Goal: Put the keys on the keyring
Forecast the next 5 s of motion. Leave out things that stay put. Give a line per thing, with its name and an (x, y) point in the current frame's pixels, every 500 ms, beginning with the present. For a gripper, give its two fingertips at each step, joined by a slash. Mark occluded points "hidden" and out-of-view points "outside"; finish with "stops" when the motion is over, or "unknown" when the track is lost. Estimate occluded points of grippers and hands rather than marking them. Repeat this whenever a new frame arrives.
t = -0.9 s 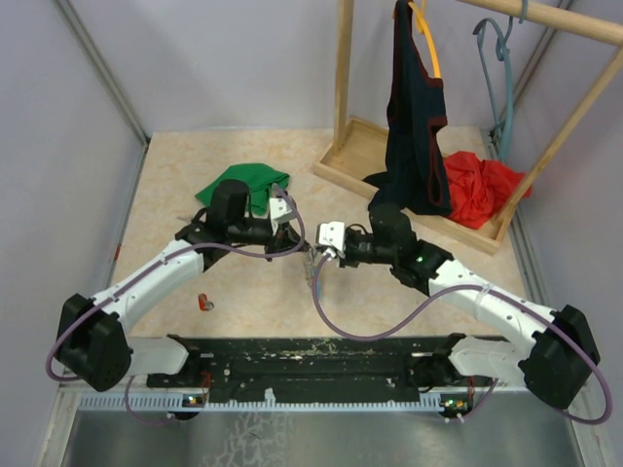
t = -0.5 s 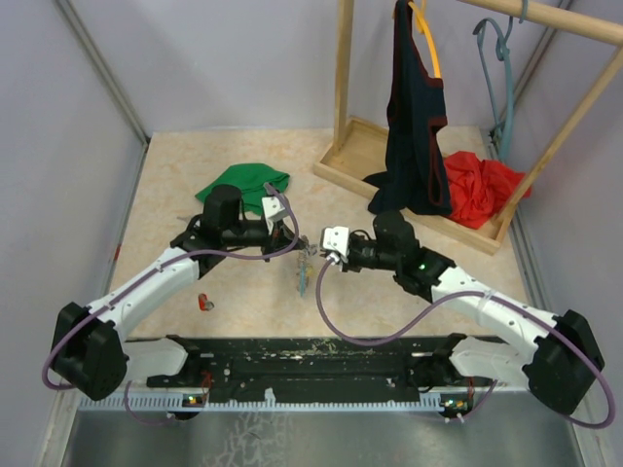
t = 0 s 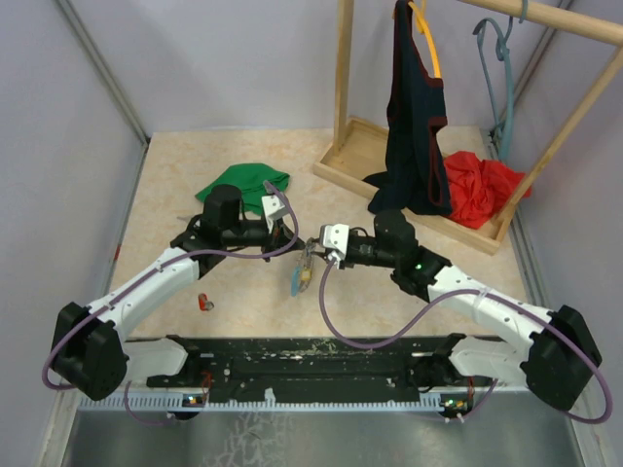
large metal keyring with blue handle: (303, 270) (304, 270) (306, 267) (306, 266) (307, 264) (303, 262) (301, 266) (303, 266) (307, 268) (314, 271) (320, 275)
key with blue tag: (315, 243) hidden hidden hidden hidden hidden hidden hidden hidden hidden (365, 284)
robot's left gripper: (305, 245)/(305, 245) (305, 245)/(305, 245) (305, 241)/(305, 241) (304, 240)/(304, 240) (305, 239)/(305, 239) (304, 238)/(304, 238) (304, 237)/(304, 237) (302, 240)/(302, 240) (283, 224)/(291, 231) (244, 226)/(262, 229) (215, 231)/(243, 230)
robot's right gripper: (310, 251)/(311, 242) (308, 251)/(308, 245) (306, 250)/(307, 242) (306, 246)/(308, 238) (304, 245)/(306, 237) (309, 241)/(309, 240) (306, 247)/(306, 246) (307, 247)/(307, 246) (317, 244)/(317, 243) (341, 257)/(342, 257) (359, 260)/(364, 258)

